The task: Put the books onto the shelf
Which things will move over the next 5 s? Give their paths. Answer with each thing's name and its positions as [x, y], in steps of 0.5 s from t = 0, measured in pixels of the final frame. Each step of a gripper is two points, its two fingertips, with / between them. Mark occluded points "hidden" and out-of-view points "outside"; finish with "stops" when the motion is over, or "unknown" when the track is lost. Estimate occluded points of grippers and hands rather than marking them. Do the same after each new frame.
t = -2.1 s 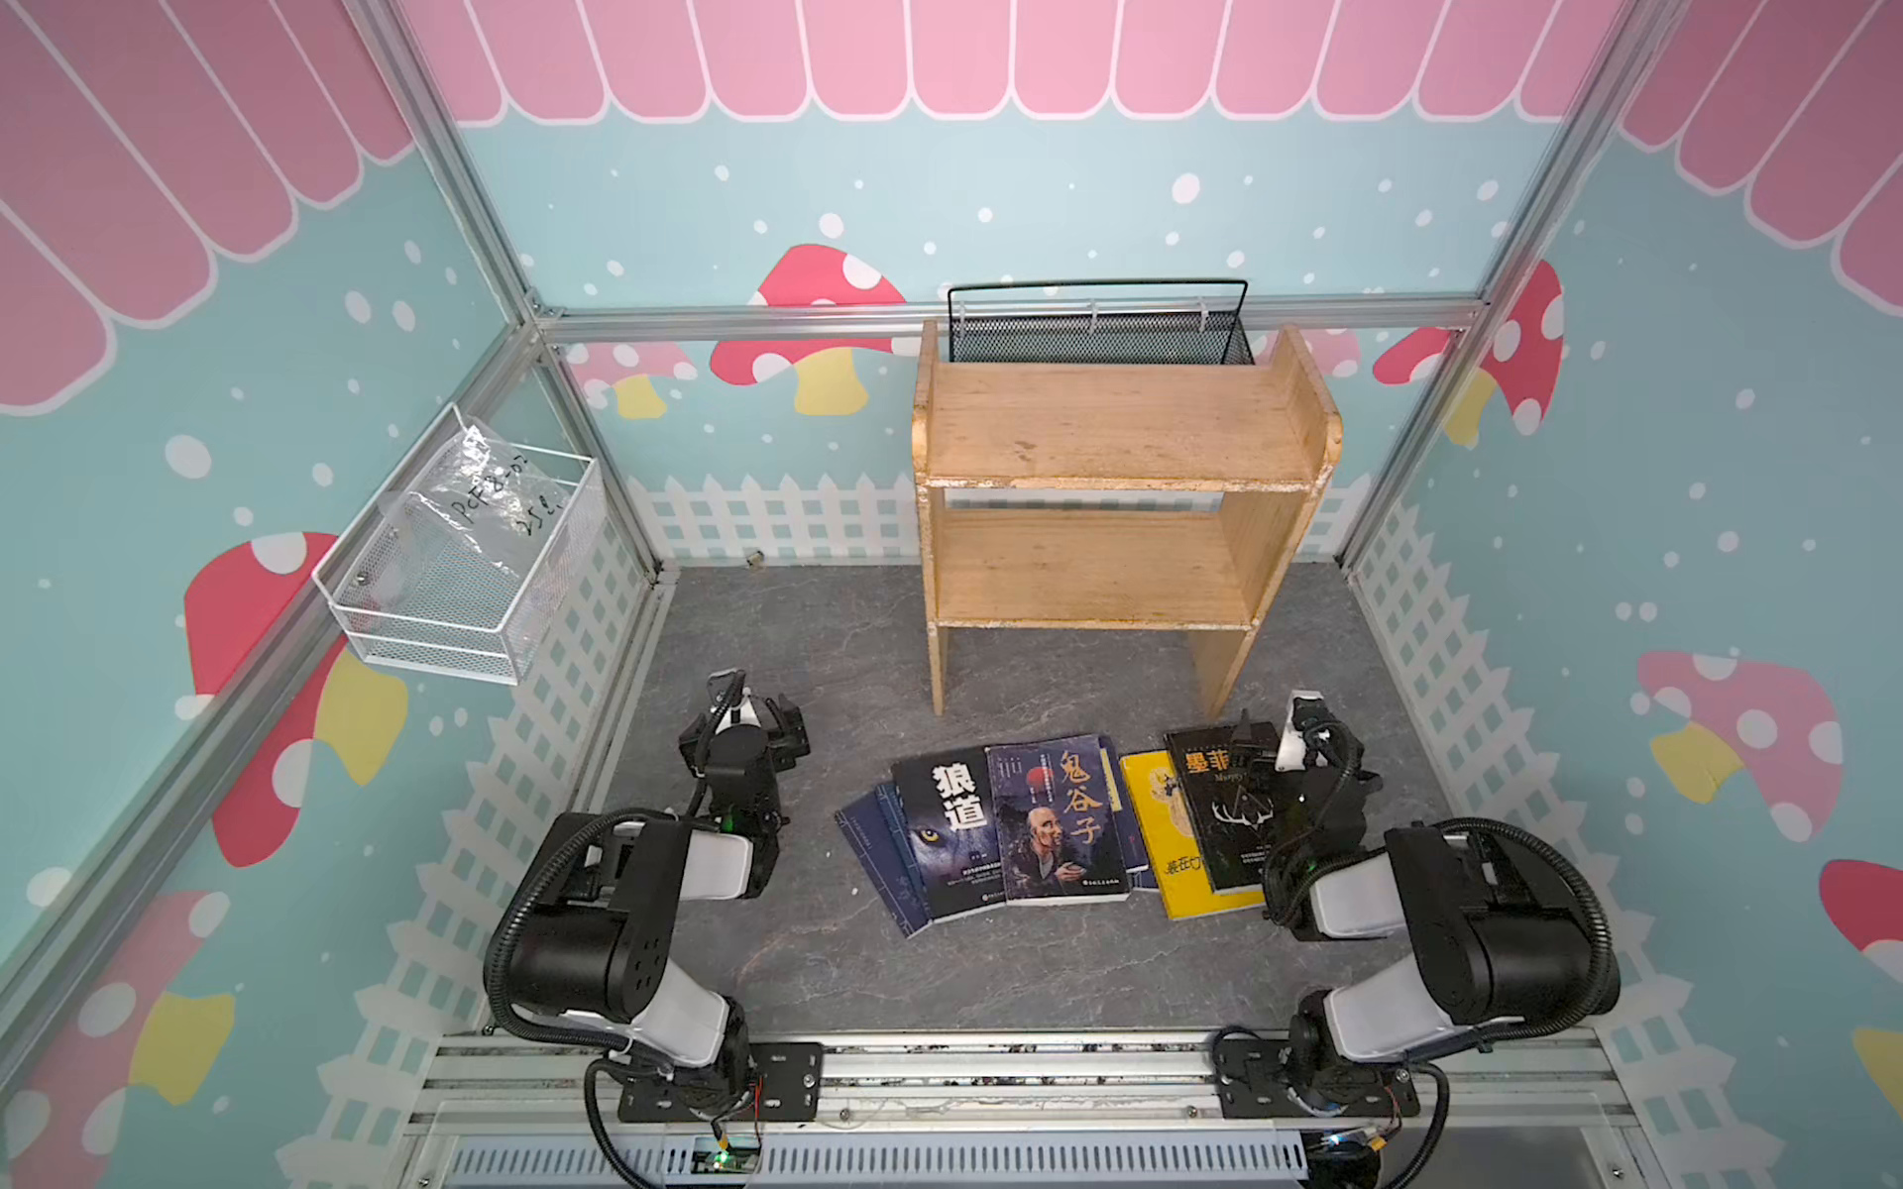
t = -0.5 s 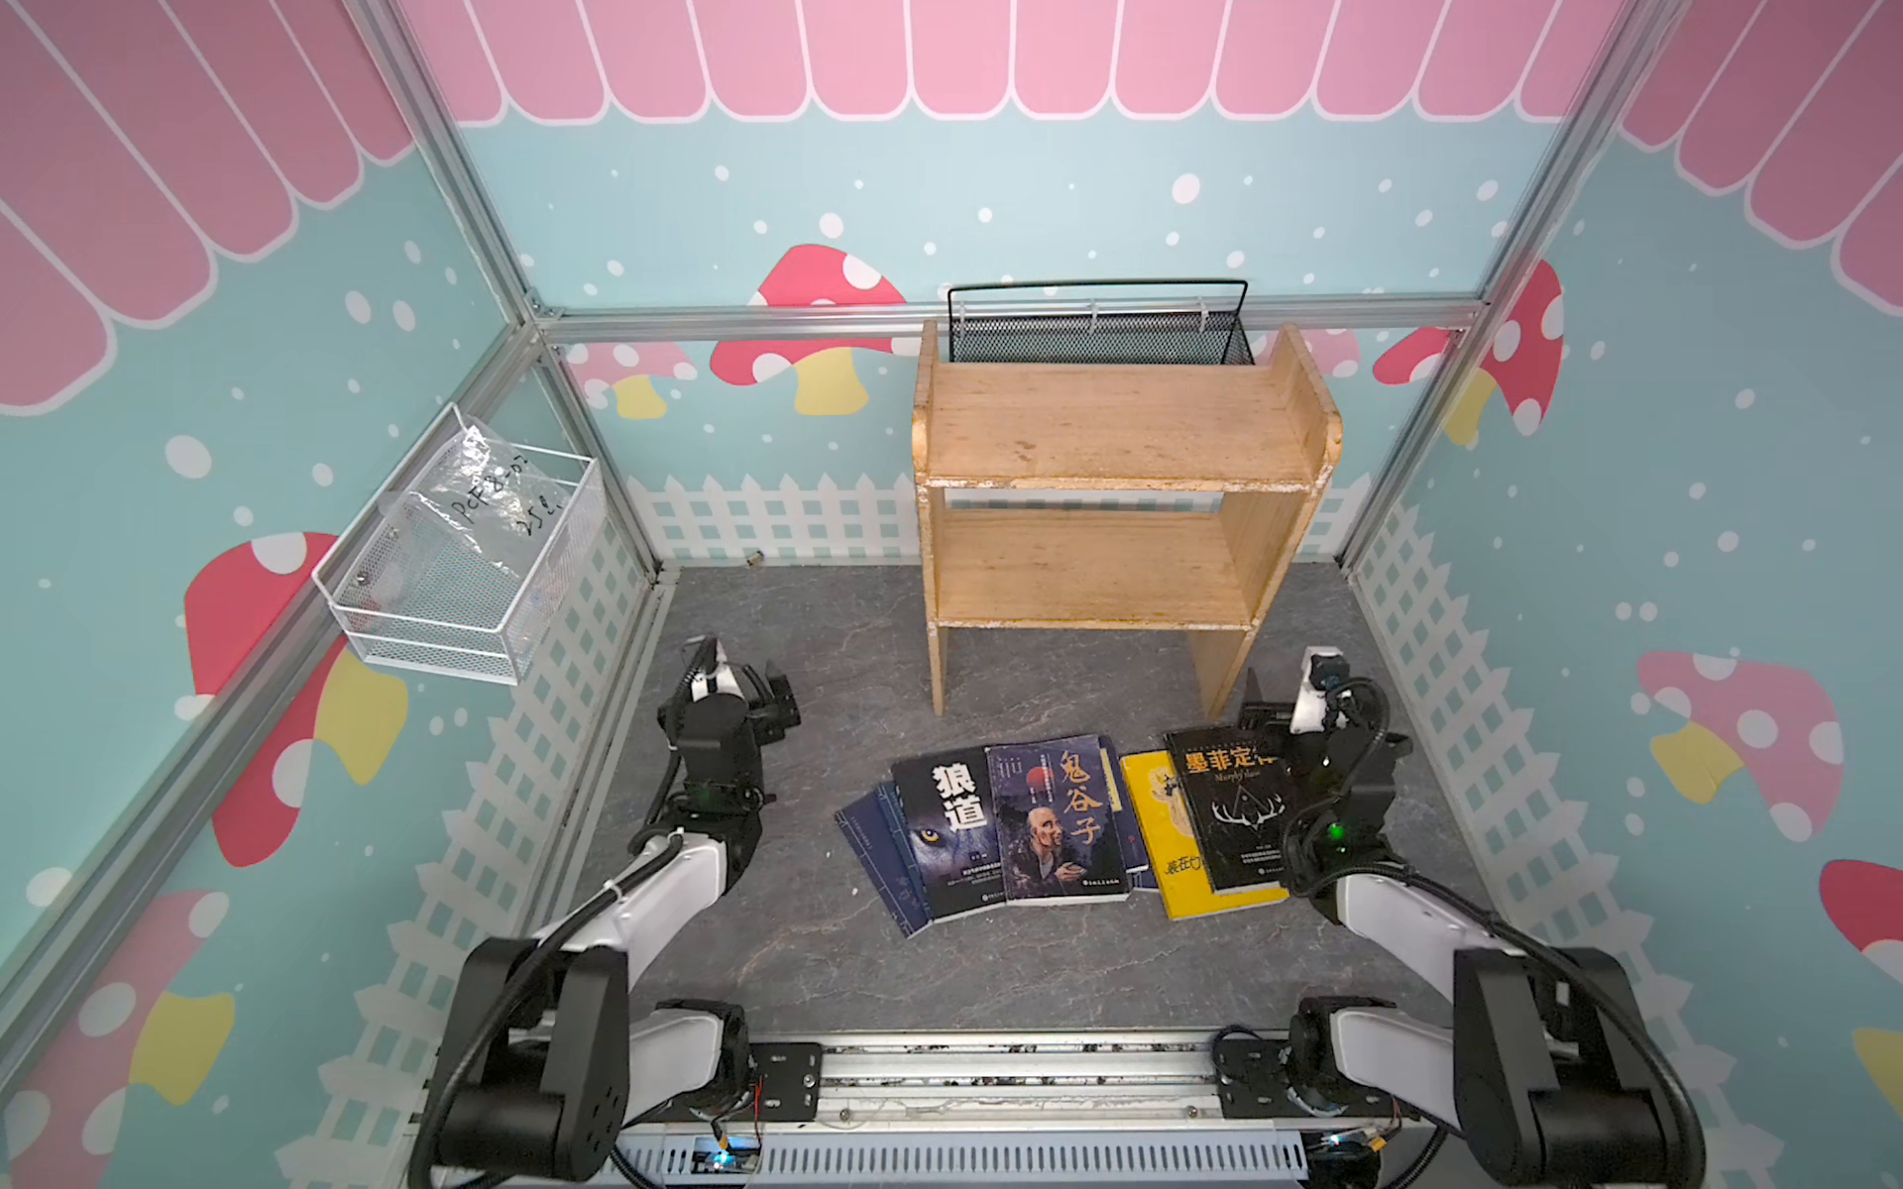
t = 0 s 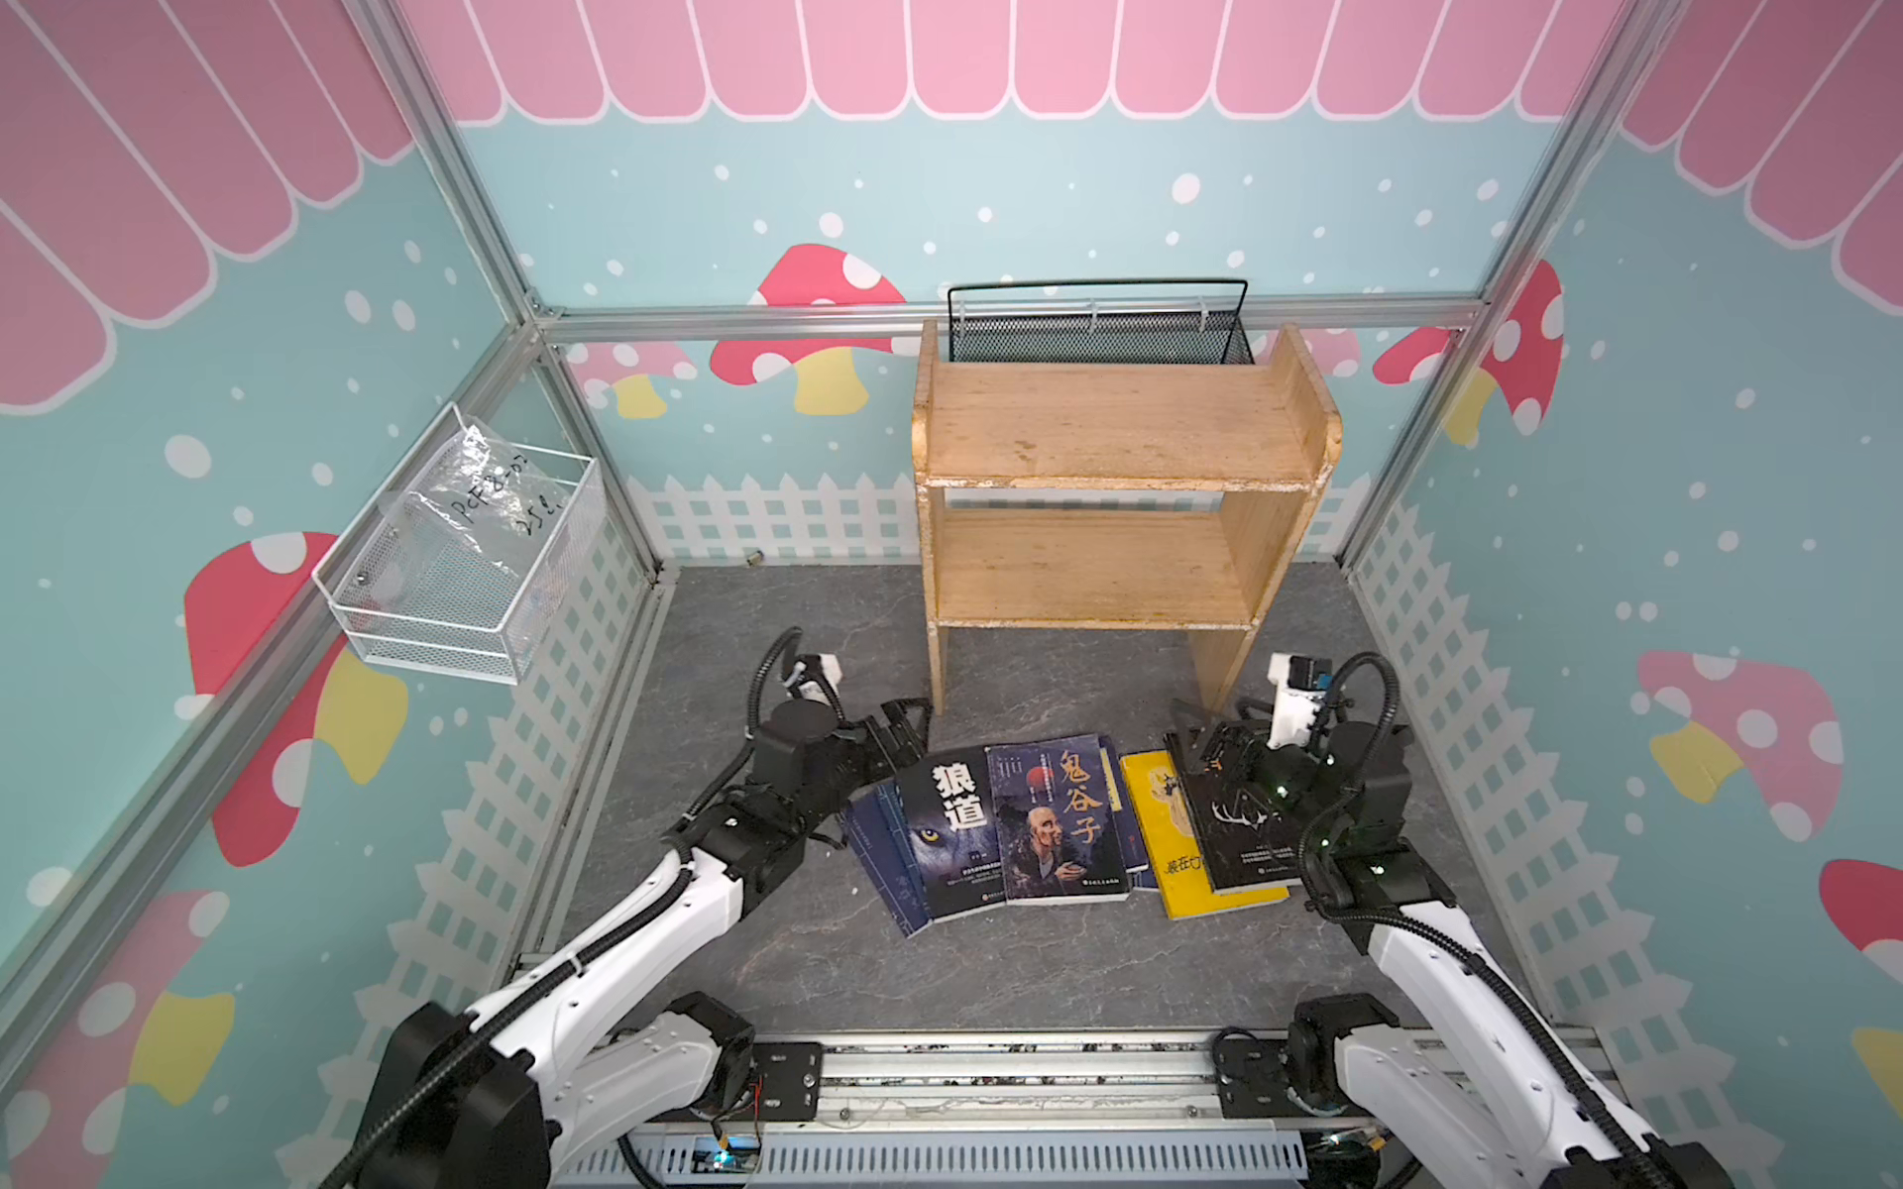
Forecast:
purple book with portrait cover: [1056, 817] [1056, 817] [1056, 817] [1056, 814] [1052, 797] [1035, 787] [1016, 787] [999, 793] [994, 709] [991, 603] [988, 497]
robot's left gripper: [871, 730]/[929, 707] [976, 774]/[1025, 752] [989, 786]/[1045, 764] [988, 827]/[1049, 812] [998, 808]/[1049, 785] [1000, 774]/[1023, 743] [985, 798]/[1010, 768] [974, 794]/[983, 788] [974, 780]/[980, 776] [921, 685]/[927, 683] [946, 503]/[952, 503]
robot's right gripper: [1172, 705]/[1231, 703] [1072, 757]/[1114, 756] [1082, 743]/[1140, 761] [1063, 807]/[1110, 818] [1064, 789]/[1096, 797] [1039, 784]/[1066, 789] [1025, 792]/[1050, 796] [1016, 792]/[1040, 797] [1030, 744]/[1063, 754] [1115, 665]/[1150, 674] [1098, 640]/[1095, 622]

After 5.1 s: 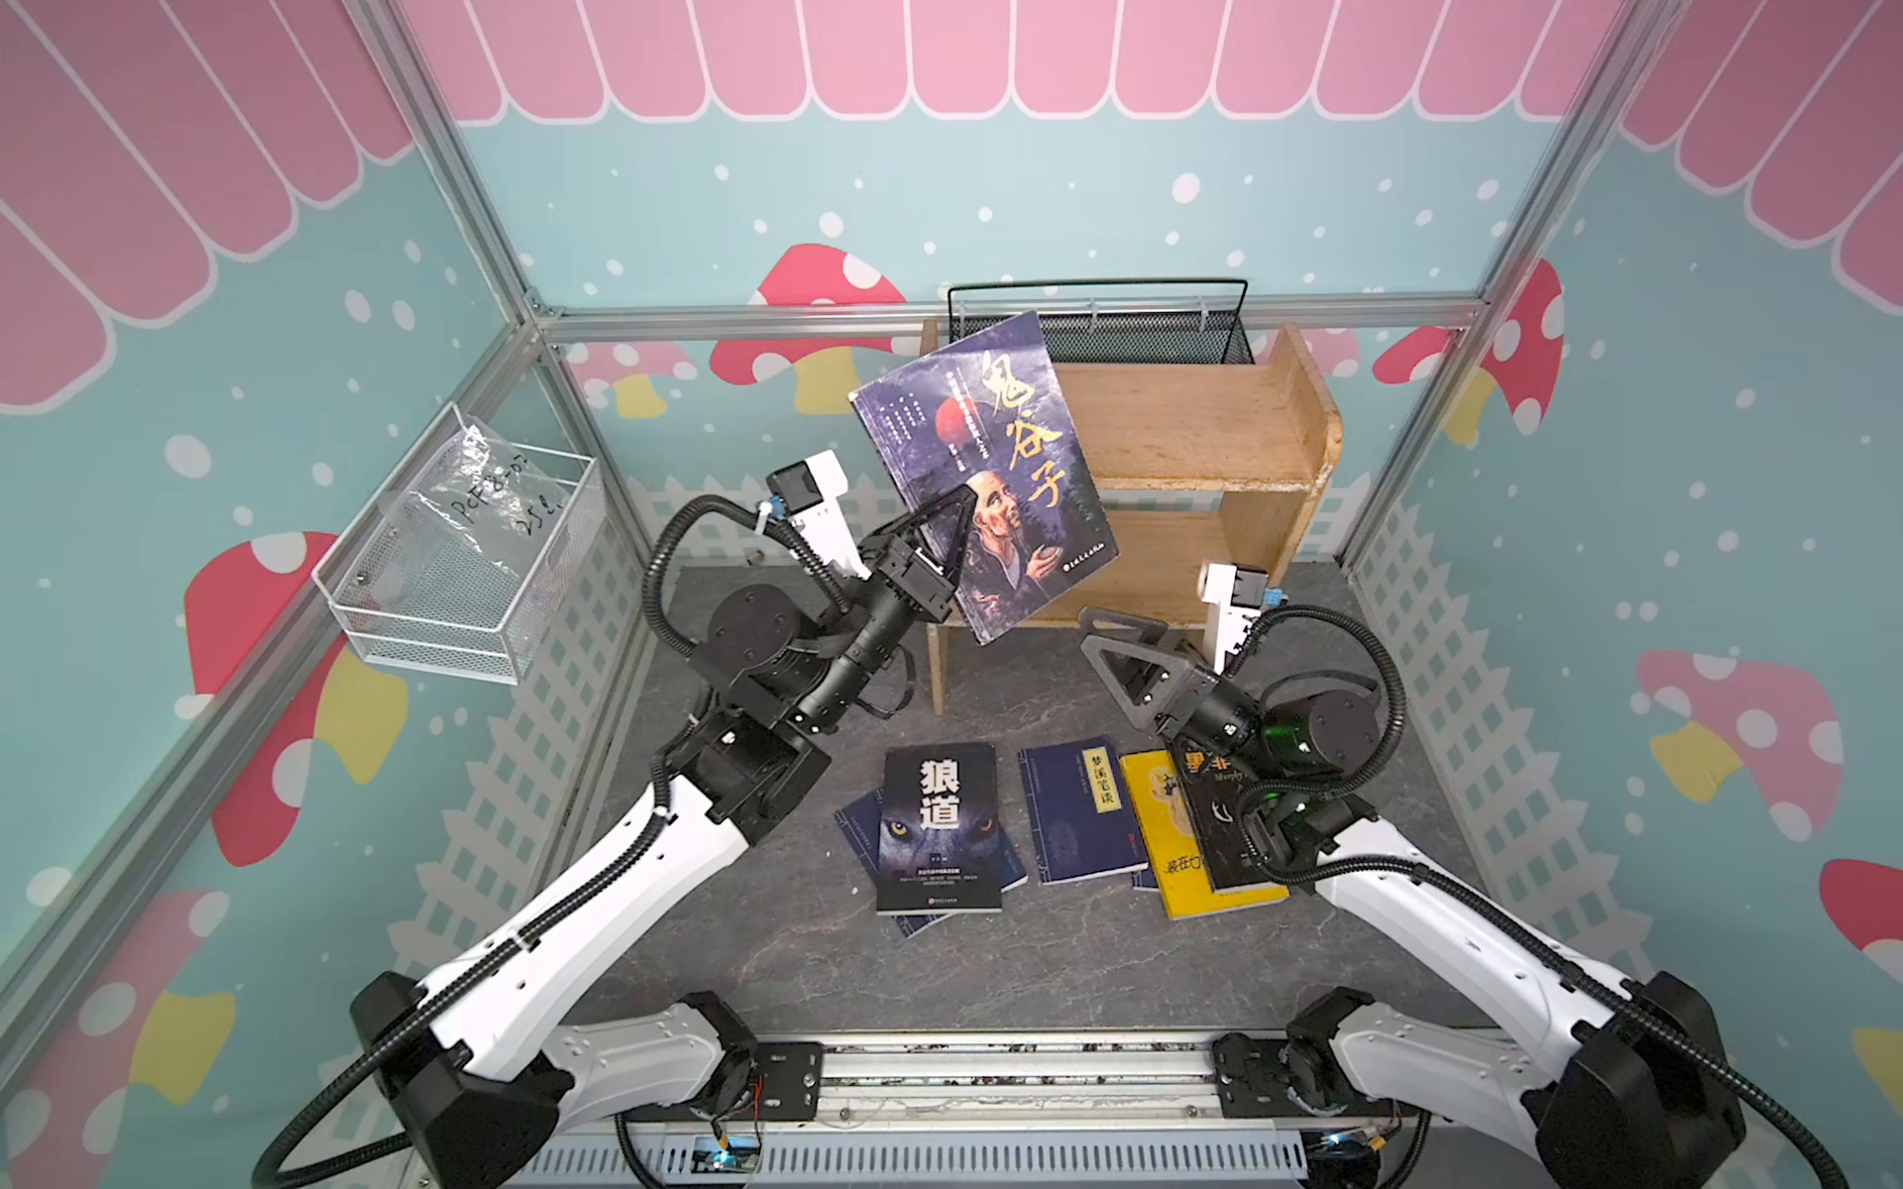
purple book with portrait cover: [987, 476] [1023, 464] [1032, 471] [1046, 505] [1066, 550] [1075, 580] [1071, 602] [1069, 622] [1065, 625] [1050, 597] [1028, 571]
robot's left gripper: [966, 494]/[972, 493] [1003, 480]/[1009, 479] [1012, 500]/[1017, 499] [960, 514]/[1002, 510] [856, 562]/[919, 573] [938, 623]/[971, 633] [951, 615]/[957, 618] [965, 643]/[968, 642] [975, 633]/[978, 631] [971, 617]/[974, 613] [952, 598]/[955, 594]
robot's right gripper: [1087, 637]/[1080, 612] [1042, 609]/[1028, 589] [1074, 576]/[1062, 565] [1079, 563]/[1076, 561] [1137, 594]/[1134, 592] [1147, 636]/[1142, 635] [1142, 645]/[1137, 645] [1129, 675]/[1126, 678] [1126, 626]/[1131, 633] [1116, 594]/[1123, 606] [1122, 562]/[1138, 582]

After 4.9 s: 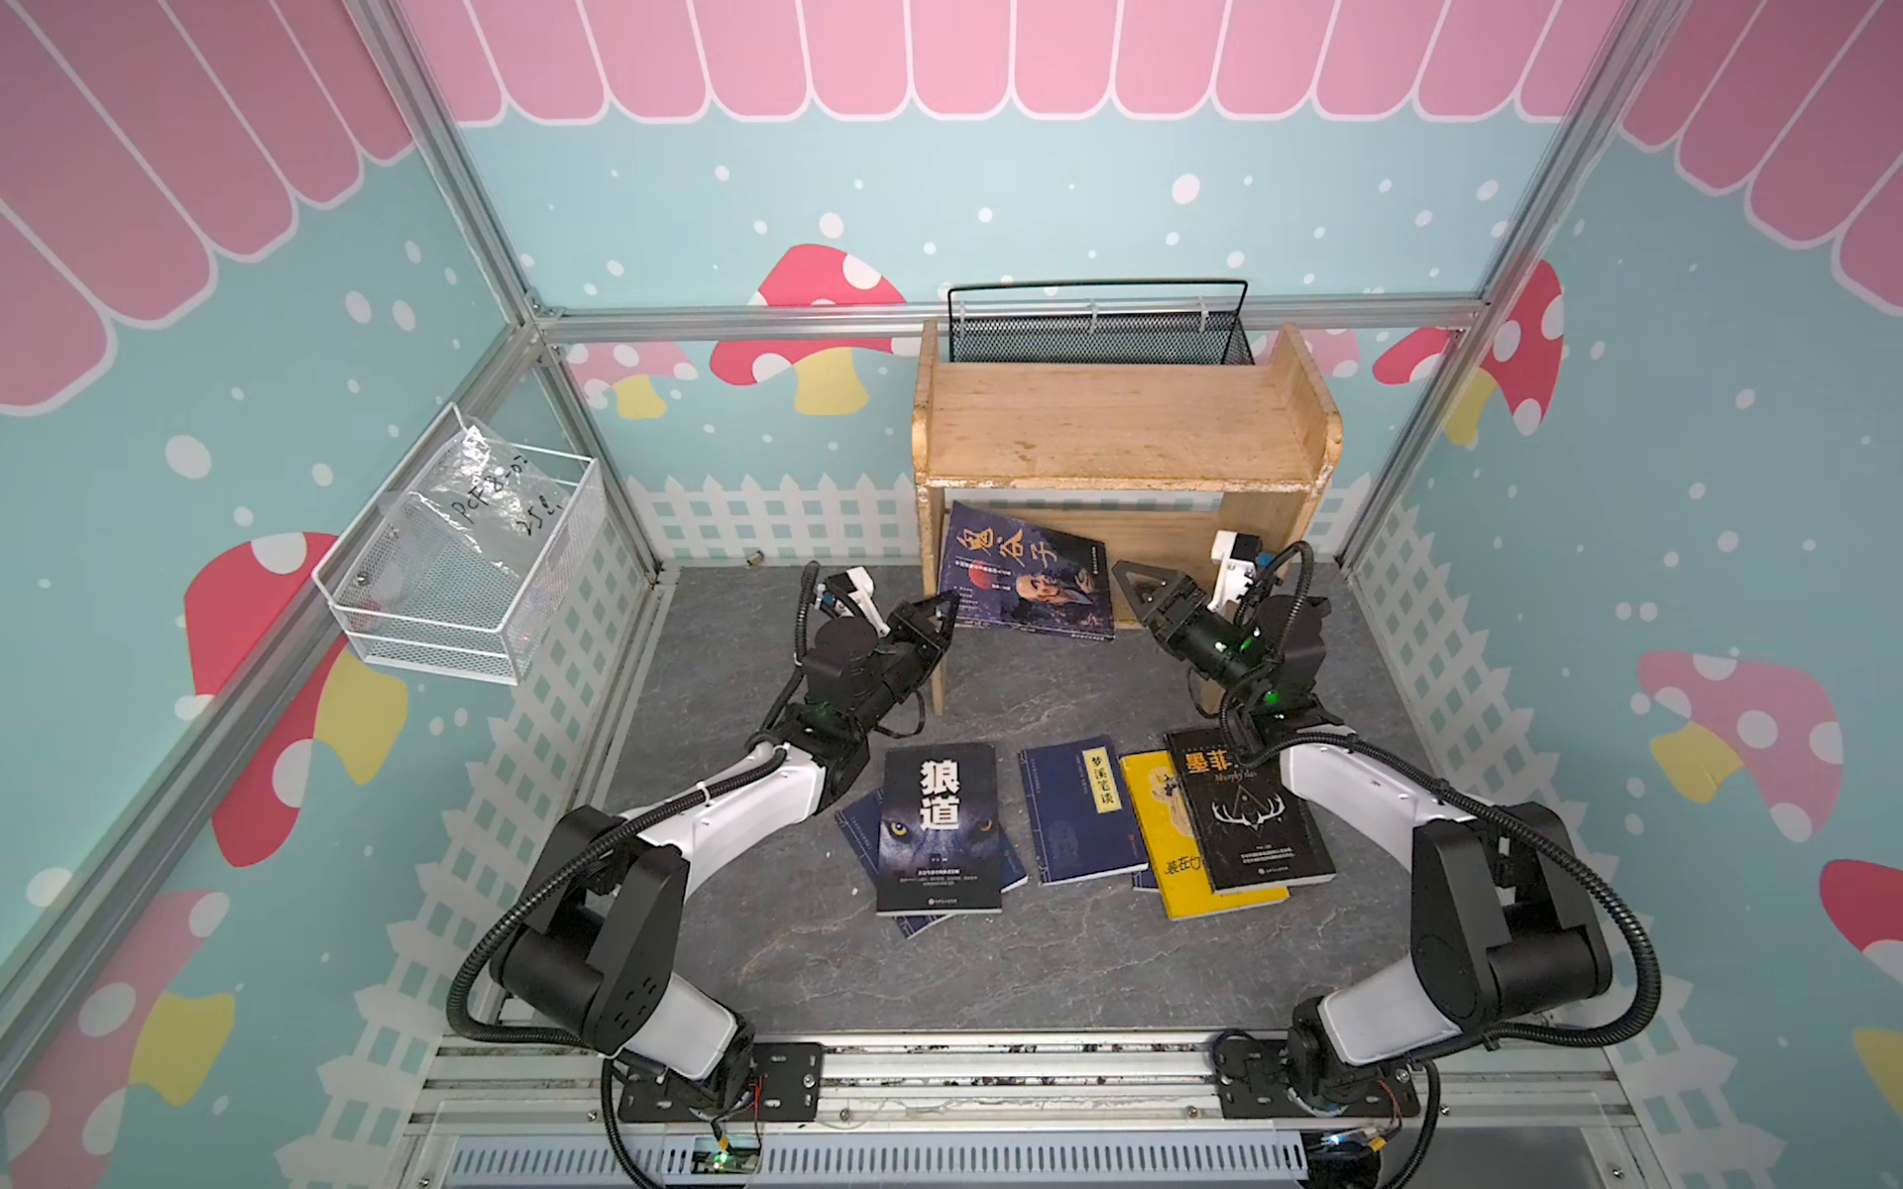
robot's left gripper: [952, 601]/[954, 597] [961, 590]/[964, 585] [961, 592]/[963, 587] [959, 600]/[970, 580] [950, 611]/[972, 573] [879, 623]/[929, 591] [895, 642]/[954, 647] [898, 629]/[954, 632] [895, 620]/[943, 620] [893, 625]/[941, 624] [876, 626]/[931, 625]
robot's right gripper: [1119, 564]/[1133, 585] [1114, 576]/[1138, 592] [1093, 584]/[1122, 598] [1092, 584]/[1121, 598] [1089, 583]/[1118, 597] [1088, 585]/[1118, 597] [1088, 594]/[1123, 604] [1085, 594]/[1120, 603] [1078, 593]/[1112, 603] [1076, 584]/[1110, 595] [1093, 590]/[1139, 602]

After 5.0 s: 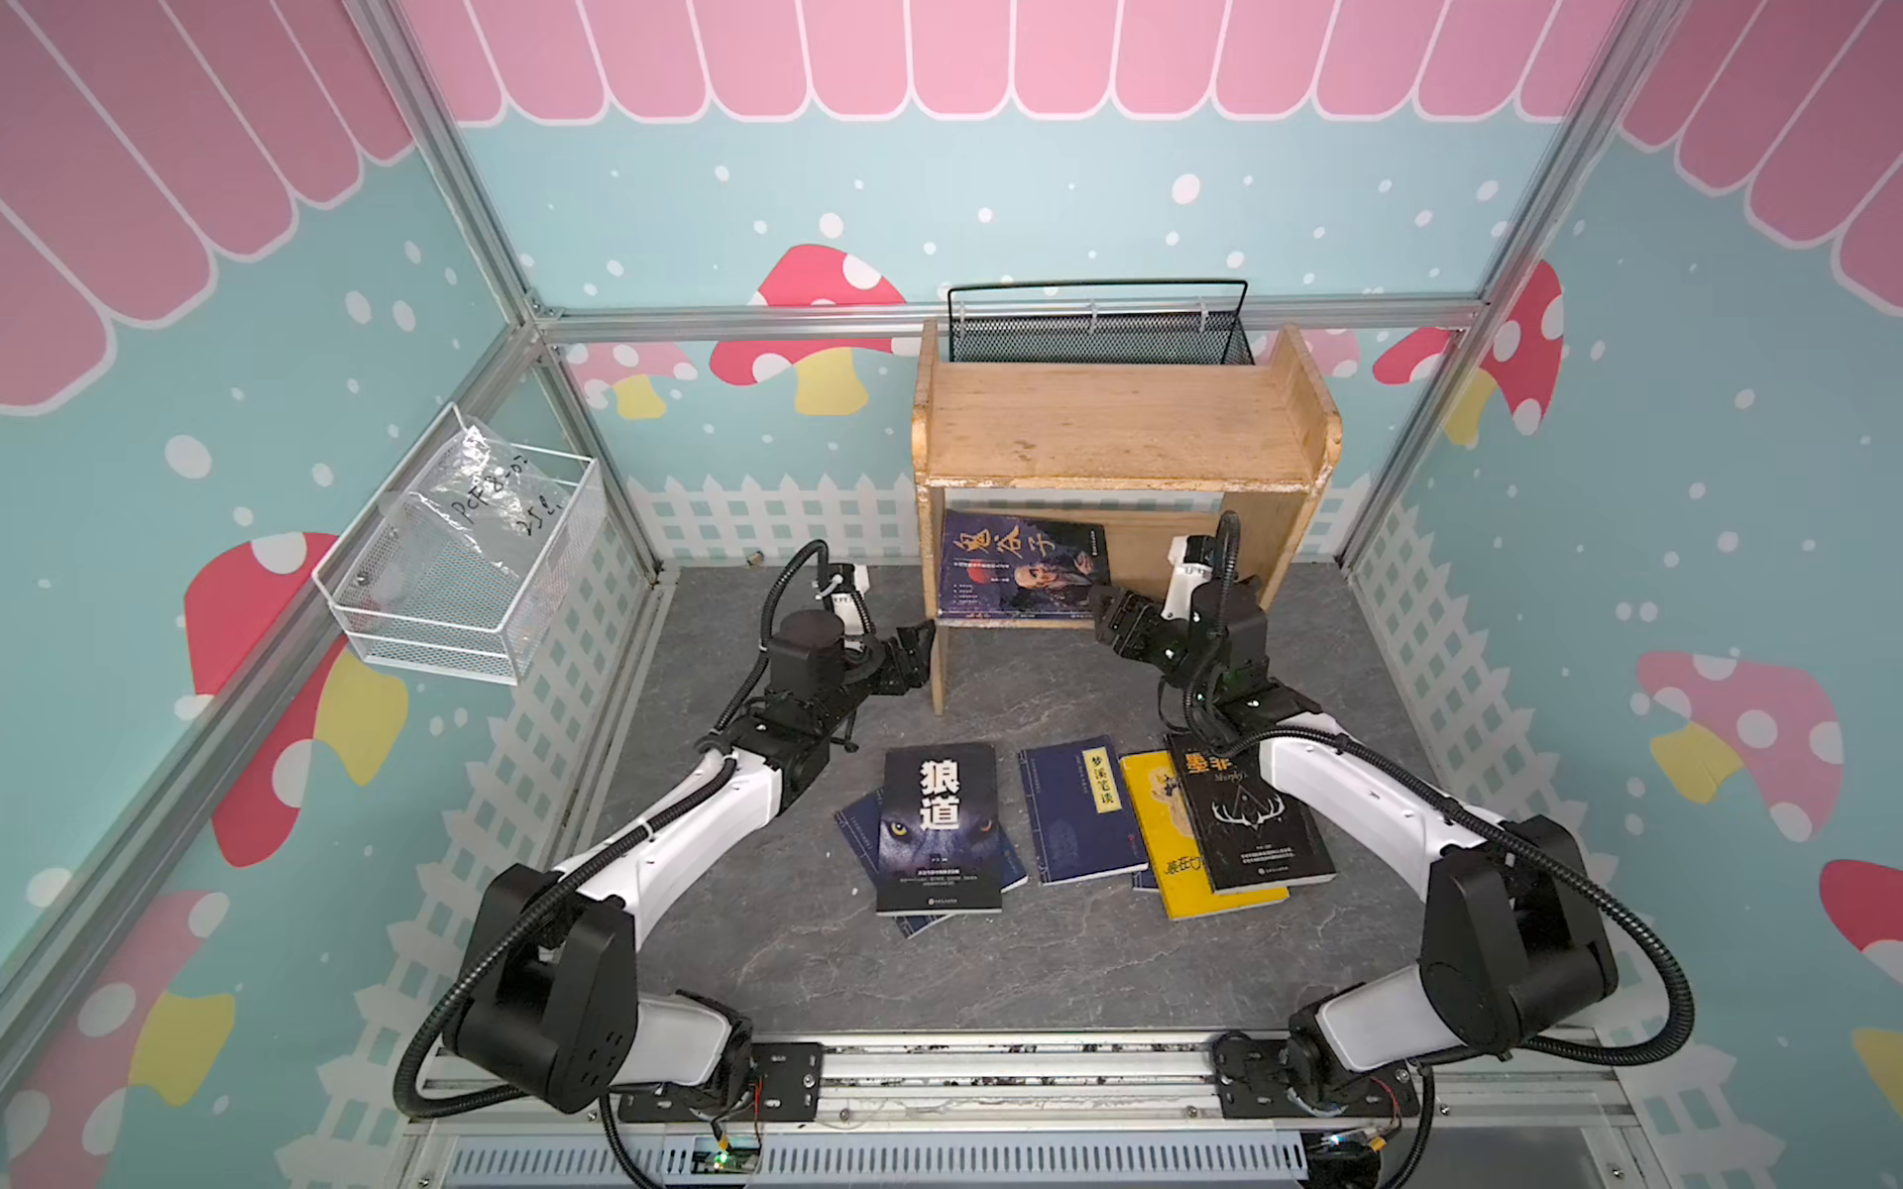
black book with wolf cover: [940, 826] [940, 826] [940, 826] [935, 817] [931, 809] [925, 803] [948, 764] [1029, 622] [1083, 520] [1103, 486] [1110, 487]
robot's left gripper: [876, 626]/[931, 625] [848, 698]/[914, 692] [855, 829]/[914, 807] [878, 842]/[927, 814] [895, 803]/[928, 782] [905, 806]/[915, 800] [928, 763]/[934, 760] [1023, 656]/[1029, 654] [1051, 508]/[1055, 510] [1081, 512]/[1086, 513] [1092, 522]/[1096, 523]
robot's right gripper: [1093, 590]/[1139, 602] [1070, 656]/[1114, 661] [1007, 778]/[1045, 781] [974, 806]/[995, 808] [955, 793]/[972, 795] [943, 782]/[960, 783] [966, 699]/[1009, 700] [1146, 685]/[1187, 686] [1077, 676]/[1102, 649] [1119, 654]/[1117, 607] [1130, 614]/[1129, 596]

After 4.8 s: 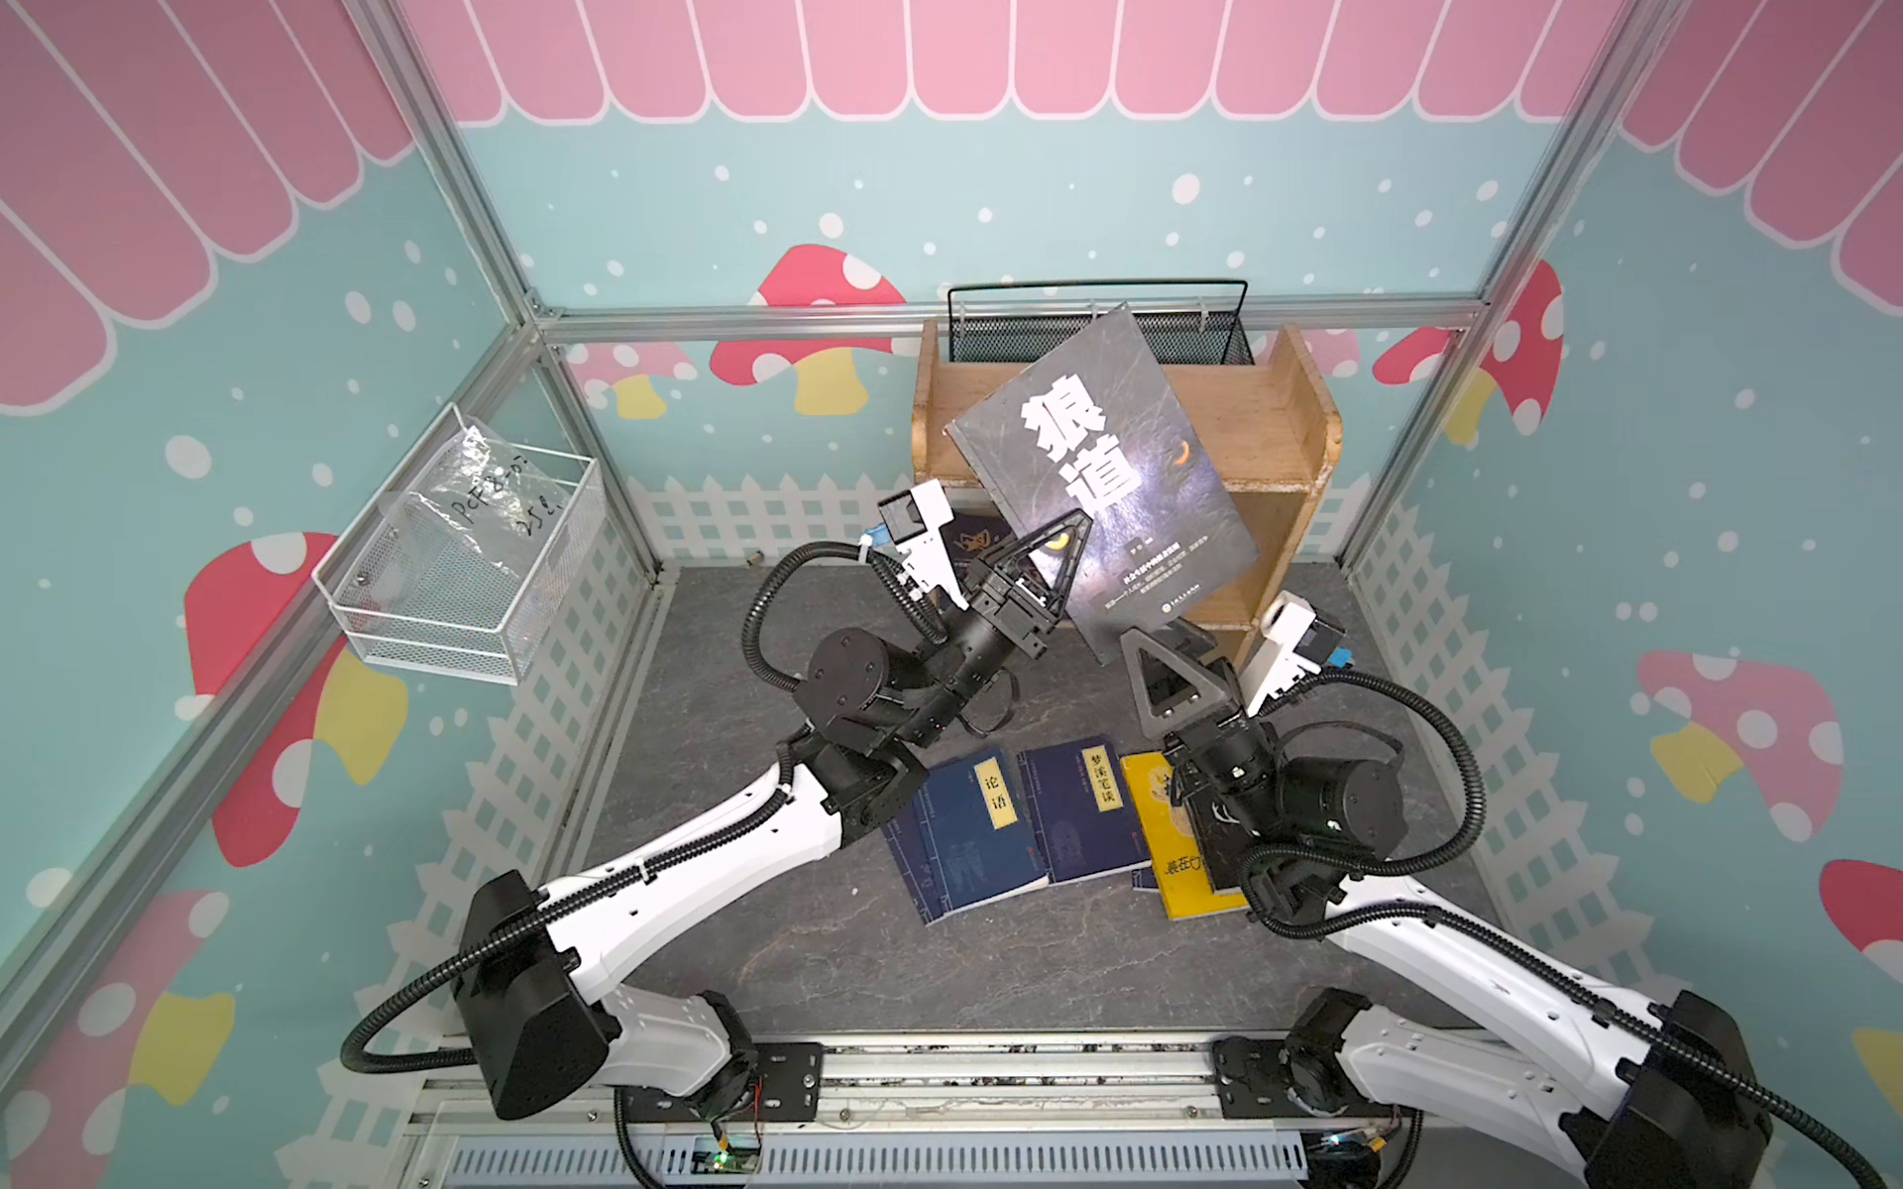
black book with wolf cover: [1103, 482] [1120, 496] [1132, 531] [1123, 570] [1109, 586] [1103, 606] [1093, 599] [1086, 590] [1085, 591] [1070, 582] [1050, 571]
robot's left gripper: [1082, 516]/[1086, 517] [1090, 533]/[1104, 537] [949, 516]/[990, 518] [934, 566]/[971, 573] [986, 589]/[999, 590] [993, 614]/[995, 614] [1001, 622]/[1003, 620] [992, 609]/[1000, 601] [964, 620]/[993, 599] [929, 637]/[969, 612] [910, 643]/[950, 619]
robot's right gripper: [1129, 629]/[1128, 599] [1147, 596]/[1145, 591] [1186, 599]/[1185, 599] [1180, 630]/[1179, 629] [1169, 636]/[1167, 636] [1161, 651]/[1159, 653] [1160, 659]/[1168, 669] [1163, 634]/[1165, 638] [1158, 628]/[1159, 631] [1147, 629]/[1150, 633] [1120, 593]/[1123, 597]

